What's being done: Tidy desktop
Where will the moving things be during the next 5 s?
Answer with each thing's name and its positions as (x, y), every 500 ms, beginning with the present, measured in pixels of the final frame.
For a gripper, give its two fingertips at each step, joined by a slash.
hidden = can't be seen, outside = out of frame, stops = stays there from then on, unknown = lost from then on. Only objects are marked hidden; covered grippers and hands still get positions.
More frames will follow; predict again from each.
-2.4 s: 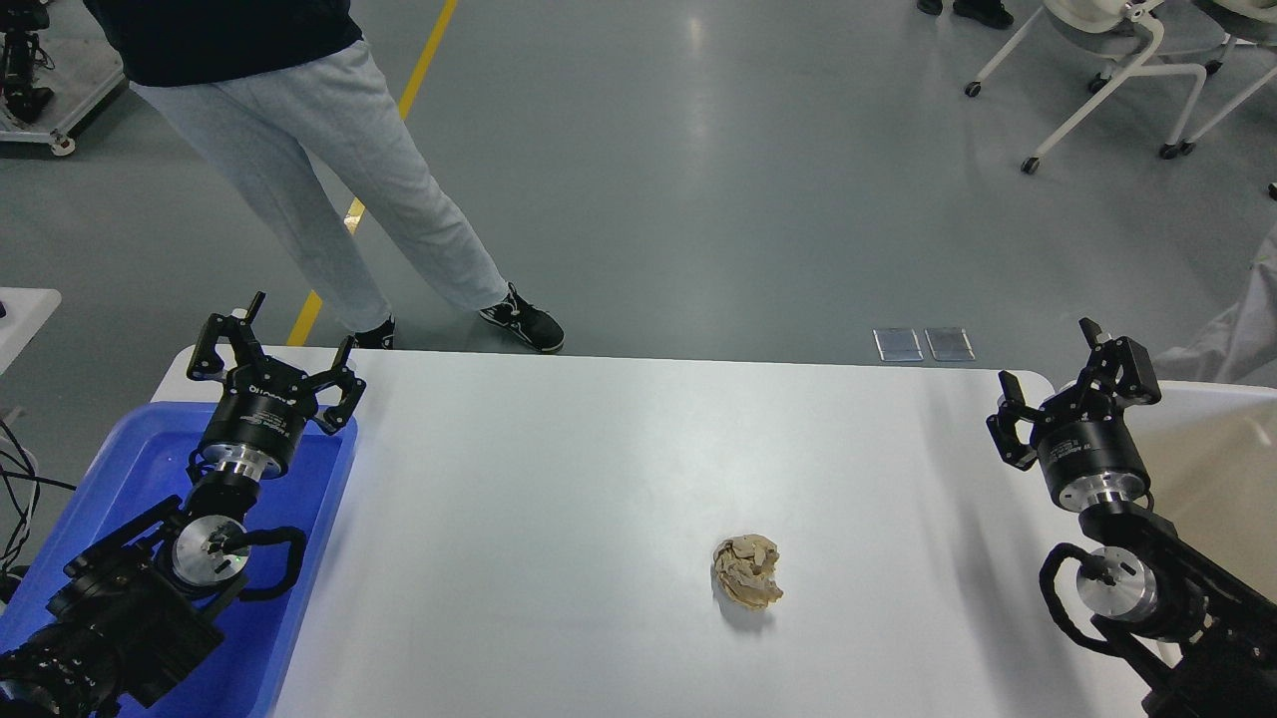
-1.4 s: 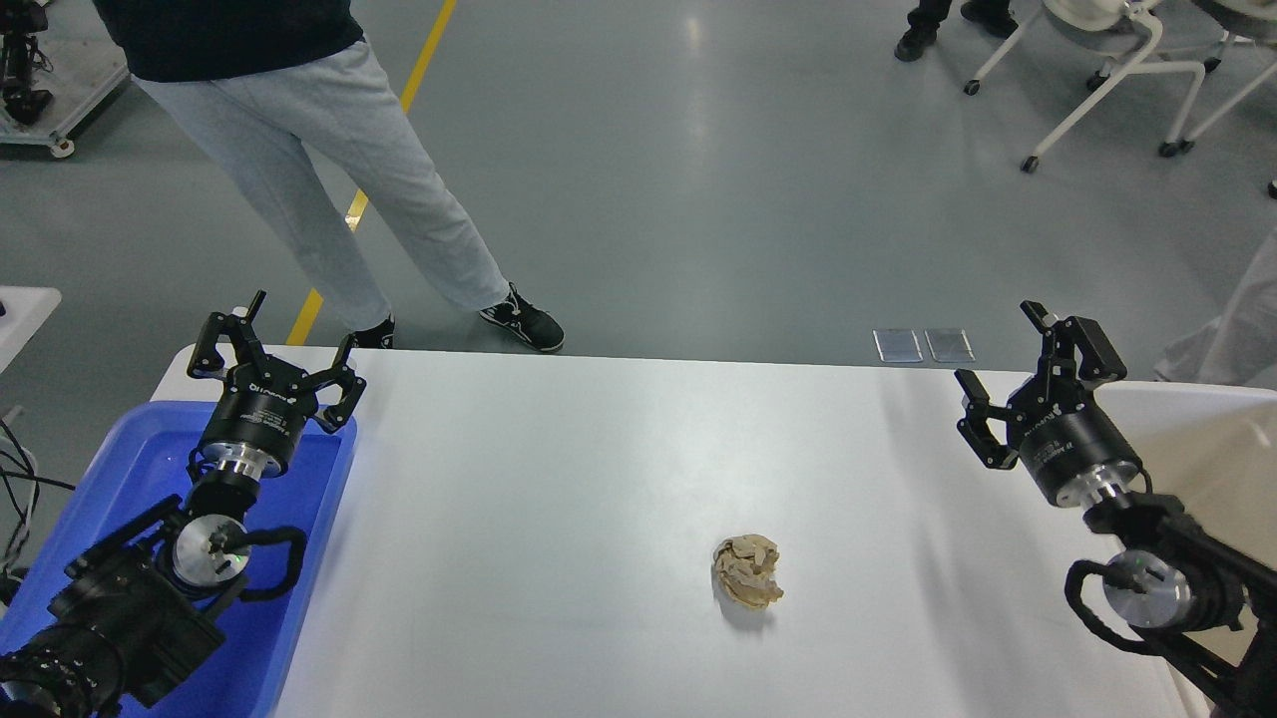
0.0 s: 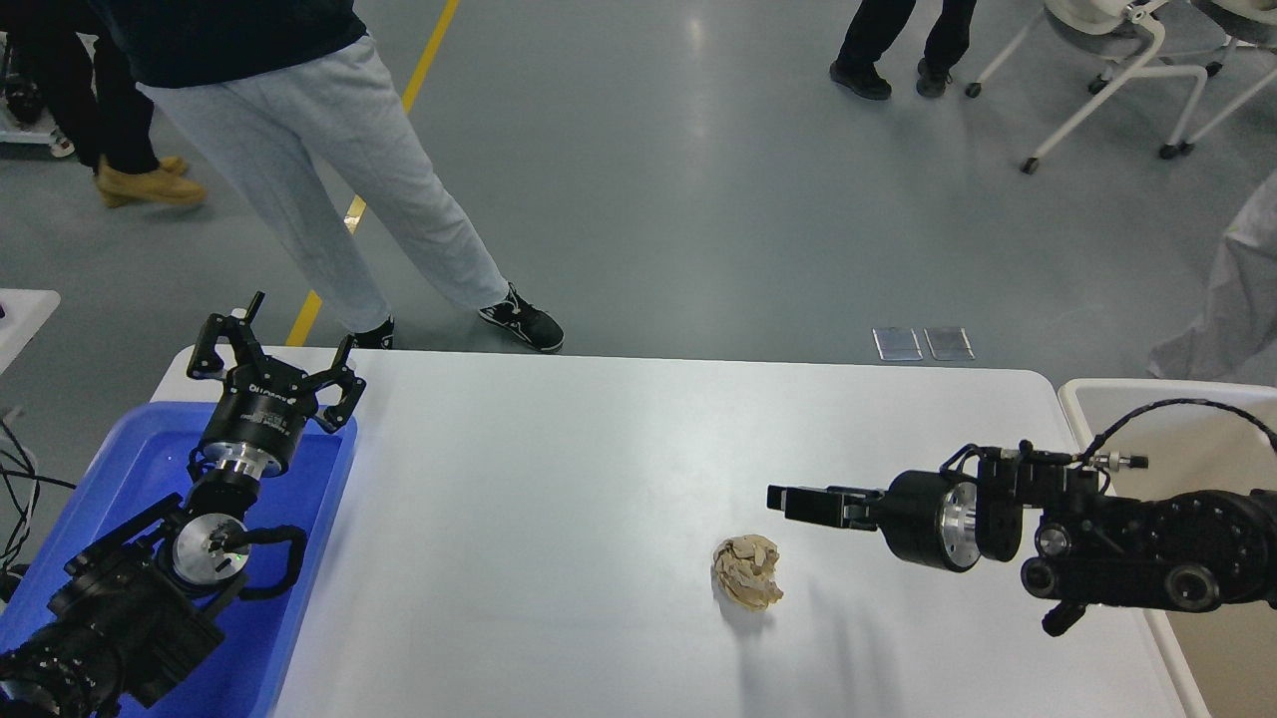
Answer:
crumpled brown paper ball: (748, 570) (748, 570) (748, 570) (747, 569) (743, 564) (736, 545) (755, 466) (792, 404) (833, 355) (925, 325) (1094, 347)
robot's right gripper: (748, 494)/(807, 490) (705, 535)/(763, 510) (709, 550)/(767, 522) (714, 560)/(771, 531) (736, 554)/(736, 554) (733, 544)/(733, 544) (743, 459)/(743, 459) (766, 359)/(766, 359) (778, 319)/(778, 319) (913, 311)/(913, 311) (1105, 325)/(1105, 325)

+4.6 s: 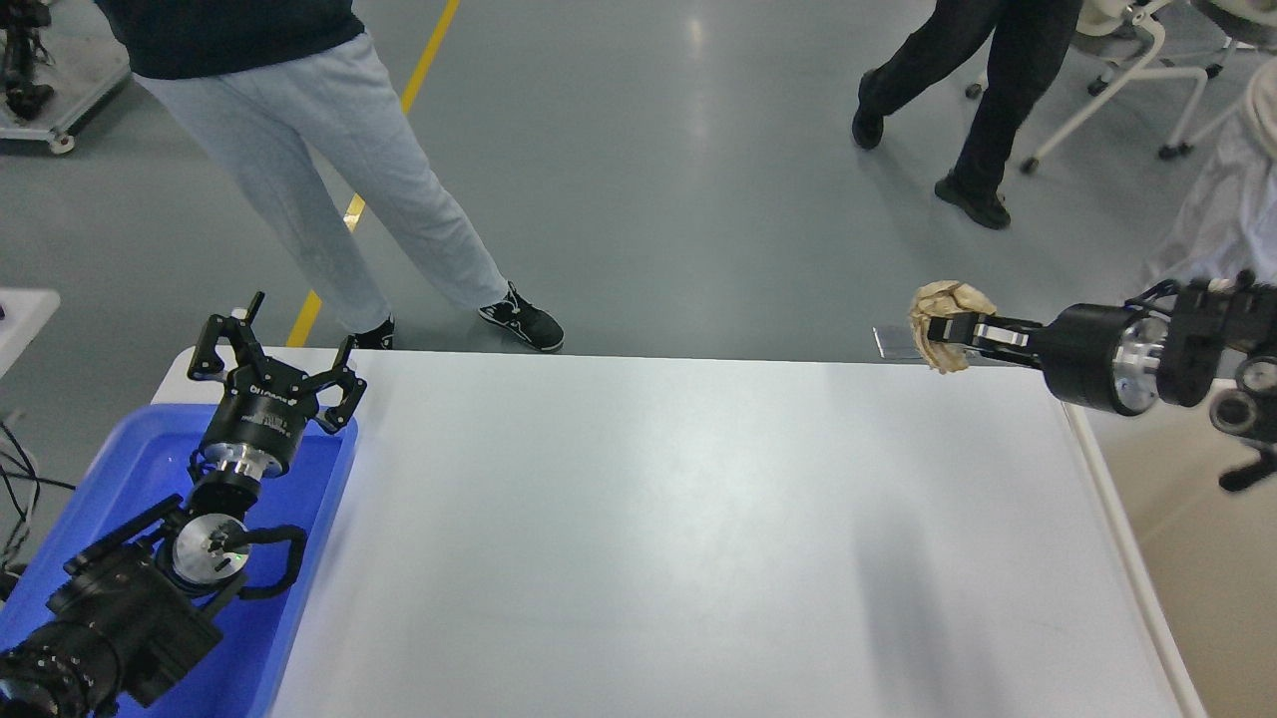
crumpled brown paper ball: (950, 325) (1118, 351) (1208, 411) (1226, 467) (1244, 516) (1254, 528) hidden hidden hidden hidden hidden
robot's right gripper: (941, 310)/(941, 310) (1126, 328)/(1126, 328) (1227, 391)/(1227, 391) (1238, 448)/(1238, 448) (1275, 500)/(1275, 500) outside outside outside/(1275, 545) (1250, 402)/(1203, 466) (1241, 282)/(1160, 341) (1152, 297)/(1066, 342)

